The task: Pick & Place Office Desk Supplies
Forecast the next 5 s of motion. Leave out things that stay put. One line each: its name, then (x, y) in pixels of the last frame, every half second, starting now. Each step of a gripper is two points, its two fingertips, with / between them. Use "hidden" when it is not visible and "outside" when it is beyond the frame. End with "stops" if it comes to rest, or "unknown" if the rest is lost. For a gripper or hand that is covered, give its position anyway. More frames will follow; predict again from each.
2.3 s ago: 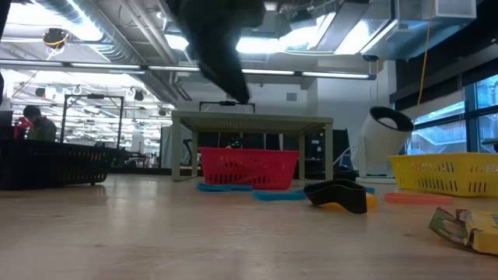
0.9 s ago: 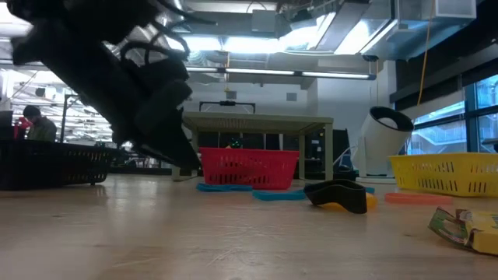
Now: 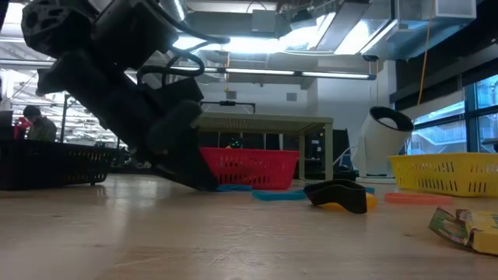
blue rubber band: (254, 191) (255, 191) (254, 192) (261, 166) (282, 137) (284, 117) (274, 115) (244, 132) (233, 142) (236, 161) (237, 168)
robot's left gripper: (207, 190)/(218, 189) (202, 206)/(205, 206) (210, 183)/(210, 183) (255, 127)/(255, 127) (295, 87)/(295, 87) (277, 107)/(277, 107) (269, 97)/(269, 97) (242, 113)/(242, 113) (232, 120)/(232, 120) (230, 122)/(235, 118) (283, 64)/(286, 44)

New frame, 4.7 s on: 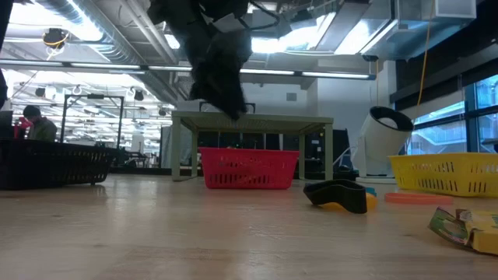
black elastic band: (336, 195) (336, 195) (336, 195) (333, 196) (330, 198) (328, 198) stops
orange correction tape dispenser: (348, 201) (348, 201) (348, 201) (343, 202) (337, 202) (335, 202) (335, 202) (334, 203) (336, 199) (353, 178) (361, 103)
robot's left gripper: (238, 118)/(245, 111) (305, 17)/outside outside (203, 2)/outside (203, 6)/outside (201, 10)/outside (201, 8)/outside stops
robot's right gripper: outside outside (374, 38)/(367, 51) (375, 138)/(354, 143) (382, 214)/(359, 205) (371, 185)/(352, 183) (363, 180)/(339, 177) (354, 209)/(330, 202) (345, 218)/(337, 215) (346, 200)/(346, 200) (349, 100)/(349, 101)

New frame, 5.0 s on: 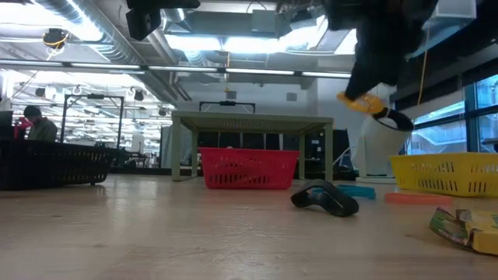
black elastic band: (325, 198) (325, 198) (325, 198) (325, 198) (325, 198) (325, 198) (325, 198) (325, 198) (324, 197) (324, 195) (321, 161)
orange correction tape dispenser: (361, 103) (406, 128) (435, 149) hidden hidden hidden hidden hidden hidden hidden hidden
robot's left gripper: (200, 5)/outside (200, 5)/outside (200, 5)/outside (200, 4)/outside (200, 1)/outside (259, 34)/(255, 18) (307, 108)/(294, 89) (312, 150)/(292, 150) (324, 185)/(306, 192) (314, 198)/(313, 198) (315, 172)/(315, 172)
robot's right gripper: (349, 100)/(349, 101) (412, 142)/(413, 143) (427, 147)/(427, 147) (435, 164)/(440, 164) (416, 151)/(438, 157) (393, 108)/(407, 117) (399, 101)/(409, 109) (404, 99)/(412, 106) stops

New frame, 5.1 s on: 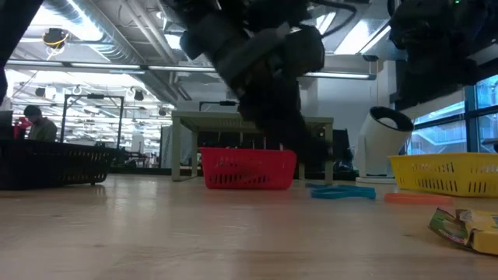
black elastic band: (321, 152) (279, 108) (235, 141) (237, 149) (240, 156) (241, 156) stops
robot's left gripper: (316, 156)/(316, 156) (275, 109)/(275, 108) (234, 135)/(234, 135) (235, 150)/(235, 150) (238, 149)/(238, 149) (236, 149)/(245, 143) (237, 125)/(245, 116) (293, 68)/(300, 48) (344, 101)/(353, 82) (293, 45)/(296, 35) (220, 50)/(222, 45)
robot's right gripper: (402, 97)/(409, 104) (402, 97)/(408, 104) (398, 93)/(404, 101) (395, 85)/(401, 95) (395, 85)/(400, 94) (395, 85)/(400, 94) (395, 85)/(400, 94) (395, 85)/(401, 94) (392, 80)/(399, 91) (433, 55)/(424, 73) (487, 95)/(439, 117)

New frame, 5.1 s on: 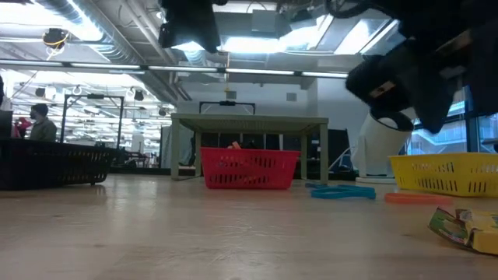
yellow Crayola crayon box: (481, 233) (480, 233) (479, 233) (461, 233) (440, 216) (415, 172) (365, 94) (333, 27) hidden hidden hidden
robot's left gripper: (215, 52)/(217, 48) (209, 56)/(211, 52) (208, 56)/(210, 52) (205, 58)/(206, 54) (205, 58)/(206, 54) (214, 51)/(216, 47) (241, 32)/(242, 27) (280, 11)/outside outside outside outside
robot's right gripper: (480, 111)/(430, 129) (469, 196)/(417, 200) (465, 230)/(415, 230) (411, 231)/(401, 230) (384, 213)/(384, 213) (374, 110)/(374, 110) (362, 40)/(362, 40) outside outside outside outside

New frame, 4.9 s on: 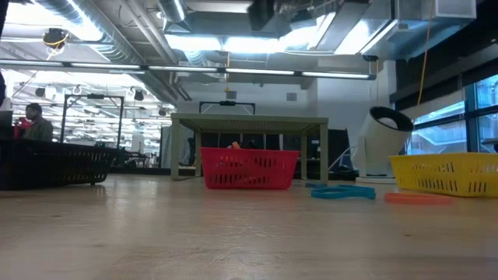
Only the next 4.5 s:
yellow Crayola crayon box: hidden hidden hidden (59, 110) (50, 116) (46, 122) (47, 129) (49, 137) (51, 144) (51, 145)
robot's left gripper: outside (183, 22)/(184, 20) (92, 82)/(93, 81) (59, 126)/(61, 125) (45, 131)/(47, 130) (37, 134)/(49, 130) (38, 137)/(58, 129) (31, 140)/(55, 132) (69, 127)/(92, 115) (169, 34)/(175, 10)

